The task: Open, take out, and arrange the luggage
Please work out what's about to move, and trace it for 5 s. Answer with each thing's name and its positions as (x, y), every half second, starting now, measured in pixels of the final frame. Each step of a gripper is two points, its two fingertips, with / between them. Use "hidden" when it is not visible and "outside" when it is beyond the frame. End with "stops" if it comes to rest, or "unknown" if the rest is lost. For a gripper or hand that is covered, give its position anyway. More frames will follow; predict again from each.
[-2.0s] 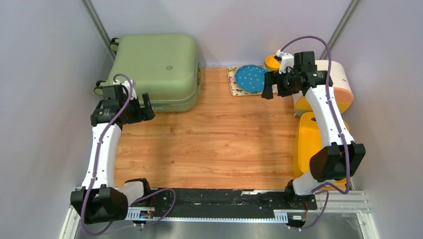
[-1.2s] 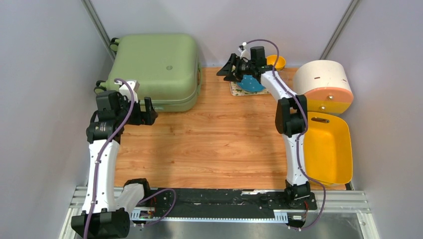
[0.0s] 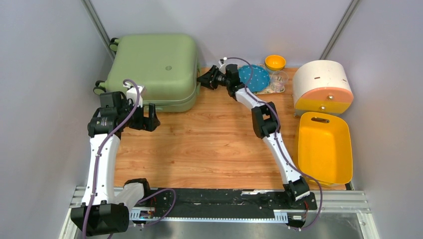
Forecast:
green hard-shell suitcase: (155, 73) (155, 74) (165, 82) (169, 85) (169, 85) (169, 86) (160, 96) (168, 94) (178, 88) (157, 91) (157, 91)
left gripper: (152, 104)/(140, 105) (150, 103)/(138, 104) (137, 102)/(127, 105) (126, 108)/(117, 112) (129, 108)/(120, 114) (122, 110)/(114, 116) (108, 94)/(101, 100) (117, 81)/(109, 84) (123, 63)/(115, 67) (116, 74)/(106, 78) (112, 87)/(103, 93)
right gripper: (197, 79)/(201, 85) (199, 82)/(202, 86) (214, 93)/(218, 97) (231, 85)/(239, 89) (231, 54)/(237, 60) (219, 63)/(222, 72) (212, 86)/(218, 92) (218, 86)/(223, 89) (221, 93)/(224, 98) (187, 126)/(195, 127) (201, 91)/(209, 95)

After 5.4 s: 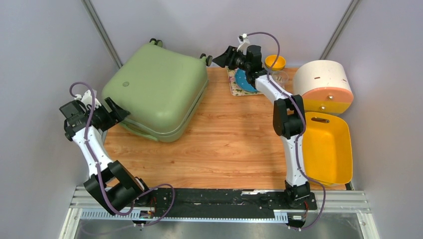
green hard-shell suitcase: (157, 91) (157, 91) (157, 91) (157, 92) (158, 93) (159, 94) (162, 98) (167, 100) stops
left gripper: (108, 98)/(99, 106) (109, 101)/(101, 109) (104, 116)/(98, 123) (116, 121)/(111, 128) (134, 130)/(128, 136) (141, 135)/(135, 140) (134, 134)/(128, 138) (126, 128)/(121, 132) (126, 126)/(120, 130) stops
right gripper: (213, 60)/(221, 66) (208, 55)/(213, 63) (206, 56)/(210, 63) (207, 58)/(212, 65) (209, 60)/(214, 67) (214, 64)/(220, 71) (224, 92)/(232, 98) (226, 118)/(236, 125) (213, 125)/(217, 120) (213, 122)/(216, 120) (219, 114)/(222, 112)

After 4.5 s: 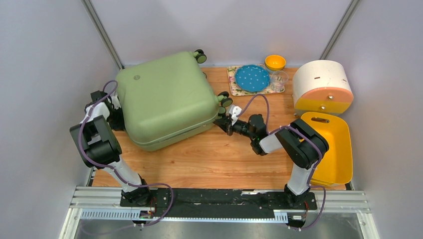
green hard-shell suitcase: (168, 100) (168, 99) (168, 94) (168, 93) (169, 92) (168, 94) (162, 98) (160, 100) stops
left gripper: (126, 126)/(120, 130) (125, 124)/(120, 128) (123, 113)/(119, 118) (119, 90)/(112, 94) (134, 74)/(125, 79) (168, 73)/(157, 79) (202, 103)/(190, 106) (208, 117)/(199, 122) (208, 123)/(200, 128) (203, 129)/(196, 134) (201, 132)/(195, 136)
right gripper: (213, 122)/(216, 120) (219, 114)/(222, 112) (221, 100)/(224, 102) (219, 95)/(223, 99) (219, 94)/(223, 98) (216, 98)/(220, 102) (204, 115)/(209, 119) (206, 102)/(209, 105) (215, 91)/(216, 98) (212, 105)/(212, 113) (206, 115)/(206, 121)

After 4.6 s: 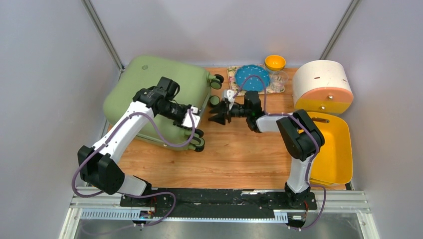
right gripper: (210, 111)/(209, 119) (205, 116)/(205, 122) (200, 121)/(200, 126) (200, 122)/(200, 127) stops

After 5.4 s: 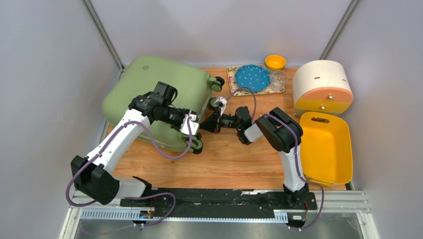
green hard-shell suitcase: (158, 102) (158, 102) (158, 102) (158, 102) (157, 104) (158, 106) (158, 106) (158, 107) (160, 109) (162, 111) (167, 114)
left gripper: (201, 135)/(194, 138) (201, 135)/(194, 138) (199, 129)/(188, 131) (201, 132)/(191, 132) (197, 142)/(186, 138) (188, 151)/(178, 147) (191, 151)/(179, 147) (195, 120)/(183, 120) (160, 53)/(153, 60) (121, 35)/(117, 51) (158, 61)/(148, 65)
right gripper: (199, 125)/(200, 128) (207, 112)/(209, 114) (211, 108)/(213, 112) (212, 108)/(214, 111) (211, 109)/(212, 113) (218, 96)/(218, 107) (215, 91)/(219, 98) (215, 91)/(219, 98) (216, 94)/(220, 100) (217, 98)/(221, 104) (221, 107)/(223, 110)

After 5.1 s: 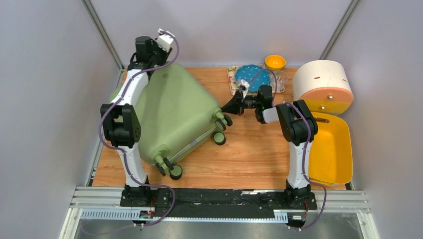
green hard-shell suitcase: (168, 114) (168, 114) (168, 114) (172, 110) (177, 103) (186, 99) (184, 98) (179, 99) (176, 99) stops
left gripper: (163, 65)/(153, 67) (163, 73)/(153, 72) (115, 113)/(109, 117) (123, 110)/(117, 95) (129, 95)/(126, 77) (147, 69)/(145, 75) (153, 78)/(148, 96) (159, 111)/(152, 122) (170, 137)/(161, 140) (168, 145)/(159, 148) (165, 145)/(157, 149)
right gripper: (221, 108)/(223, 111) (222, 108)/(224, 111) (223, 108)/(225, 110) (225, 109)/(227, 112) (220, 93)/(222, 95) (229, 102)/(231, 105) (221, 113)/(223, 116) (210, 119)/(212, 121) (206, 120)/(208, 122) stops

